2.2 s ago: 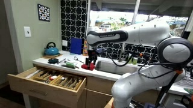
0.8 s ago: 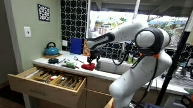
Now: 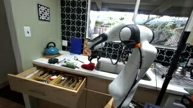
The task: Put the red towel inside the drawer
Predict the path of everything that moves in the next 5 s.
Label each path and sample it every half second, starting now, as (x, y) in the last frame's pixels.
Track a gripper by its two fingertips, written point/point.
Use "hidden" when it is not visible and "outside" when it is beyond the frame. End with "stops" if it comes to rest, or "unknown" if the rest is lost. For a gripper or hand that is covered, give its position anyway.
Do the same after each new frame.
red towel: (88, 67) (88, 67) (88, 67) (88, 67) (88, 67) (88, 66) (88, 66) (88, 64) (88, 63) (88, 63) (82, 64)
gripper: (98, 62)/(91, 63) (99, 62)/(93, 62) (98, 62)/(92, 62) (98, 64)/(92, 62) (95, 64)/(92, 63) (94, 64)/(93, 64) (92, 61)/(92, 61) (90, 58)/(90, 58) (89, 54)/(88, 54) (88, 53)/(88, 53) (82, 51)/(82, 51)

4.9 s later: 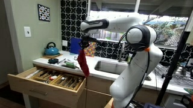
red towel: (83, 63) (74, 69) (65, 75) (58, 80) (56, 82) (54, 84) (58, 87) (61, 89) (61, 89) stops
gripper: (83, 51)/(83, 51) (73, 52)/(73, 52) (61, 58)/(60, 58) (57, 61)/(57, 61) (54, 63)/(54, 63) (50, 70)/(50, 70) (55, 73)/(55, 73) (61, 74)/(61, 74) (62, 73)/(61, 73) (66, 75)/(66, 75) (68, 77)/(68, 78)

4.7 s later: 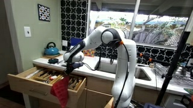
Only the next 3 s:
gripper: (68, 76)/(68, 76) (69, 79)/(69, 79) (72, 79)/(70, 80) (73, 76)/(66, 79) (72, 73)/(64, 75) (71, 69)/(62, 70) (70, 62)/(61, 62)

